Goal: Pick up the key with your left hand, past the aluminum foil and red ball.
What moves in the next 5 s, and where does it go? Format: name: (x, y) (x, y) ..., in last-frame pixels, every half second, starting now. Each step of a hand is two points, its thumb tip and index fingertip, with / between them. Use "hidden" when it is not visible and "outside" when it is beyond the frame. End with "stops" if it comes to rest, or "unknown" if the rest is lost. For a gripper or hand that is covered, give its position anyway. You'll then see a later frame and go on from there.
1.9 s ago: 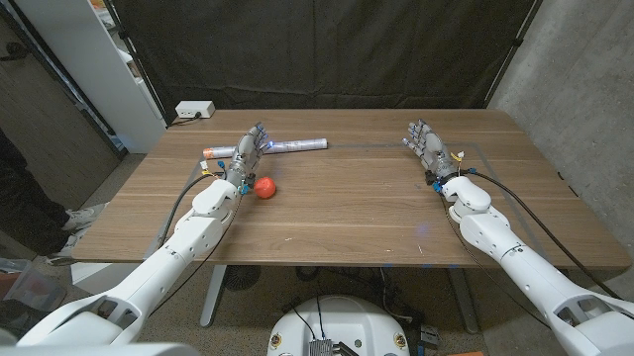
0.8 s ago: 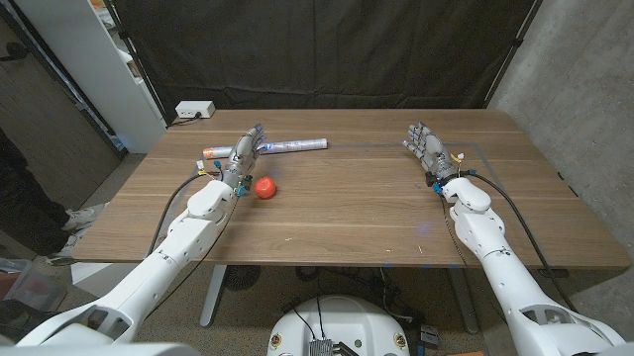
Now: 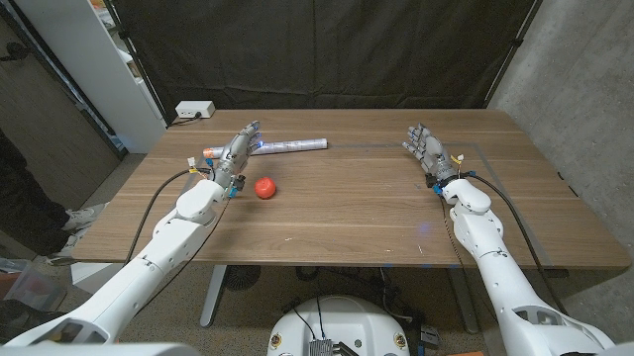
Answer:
left hand: (263, 143)/(258, 123) (259, 141)/(256, 121) (253, 129)/(249, 120) (250, 126)/(243, 118) (245, 126)/(236, 115) (239, 125)/(230, 111) (238, 127)/(227, 110) (232, 132)/(221, 112) (226, 137)/(216, 117) (219, 145)/(210, 124) (212, 152)/(204, 131)
right hand: (404, 144)/(410, 130) (404, 144)/(410, 130) (403, 144)/(409, 130) (401, 145)/(408, 130) (399, 144)/(406, 130) (398, 143)/(404, 129) (397, 143)/(403, 129) (396, 143)/(402, 129) (394, 143)/(400, 129) stops

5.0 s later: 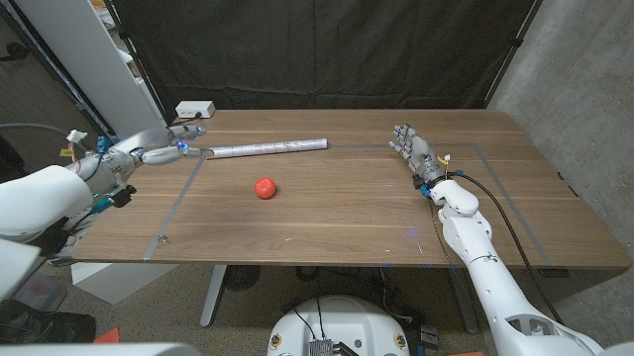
left hand: (212, 152)/(204, 131) (212, 159)/(206, 137) (212, 169)/(207, 146) (207, 180)/(204, 155) (198, 189)/(197, 163) (187, 197)/(189, 171) (176, 201)/(182, 177) (170, 206)/(178, 185) (168, 212)/(176, 193) (164, 217)/(175, 201) (160, 224)/(170, 210)

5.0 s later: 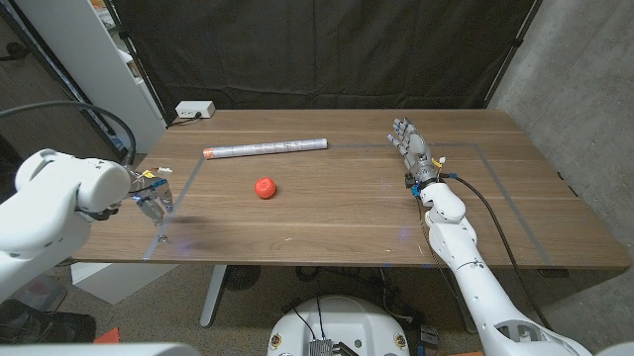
left hand: (160, 224)/(170, 210) (151, 228)/(162, 217) (151, 231)/(162, 219) (151, 234)/(163, 221) (153, 237)/(163, 224) (152, 242)/(162, 229) (148, 244)/(160, 232) (149, 244)/(160, 234) (151, 243)/(161, 235) (155, 242)/(162, 235) (160, 241)/(165, 234)

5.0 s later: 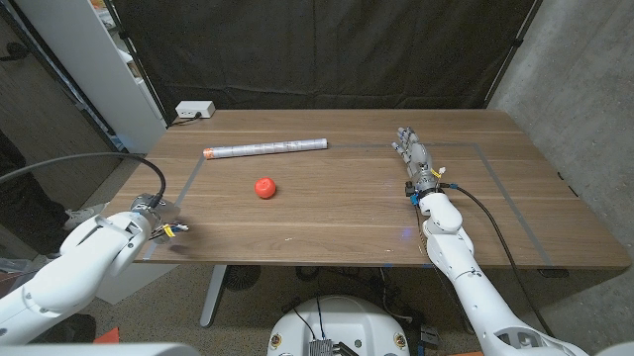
left hand: (160, 241)/(165, 234) (161, 241)/(166, 234) (162, 241)/(167, 234) (162, 241)/(167, 234) (162, 241)/(166, 234) (163, 240)/(167, 234) (164, 239)/(168, 233) (166, 238)/(170, 232) (174, 234)/(178, 228) (184, 229)/(187, 223) (191, 224)/(193, 219)
right hand: (393, 144)/(399, 131) (396, 145)/(402, 131) (399, 145)/(405, 131) (402, 147)/(408, 133) (404, 148)/(410, 135) (407, 148)/(414, 135) (413, 148)/(420, 135) (419, 148)/(427, 135) (423, 147)/(431, 134) stops

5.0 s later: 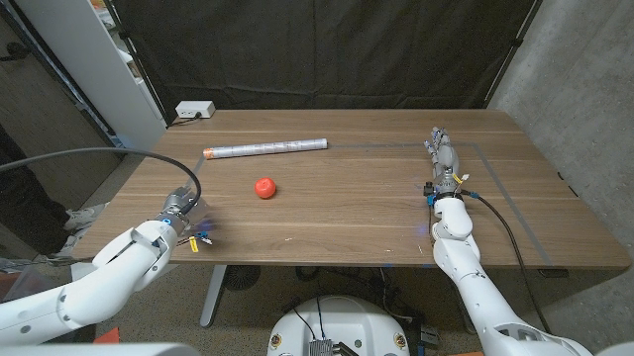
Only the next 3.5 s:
left hand: (191, 224)/(193, 219) (194, 221)/(196, 215) (195, 216)/(197, 210) (198, 207)/(199, 201) (204, 195)/(203, 189) (210, 182)/(208, 176) (216, 169)/(214, 163) (218, 161)/(216, 154)
right hand: (426, 143)/(433, 131) (425, 139)/(432, 127) (423, 136)/(430, 123) (422, 133)/(428, 120) (421, 131)/(427, 117) (420, 129)/(427, 115) stops

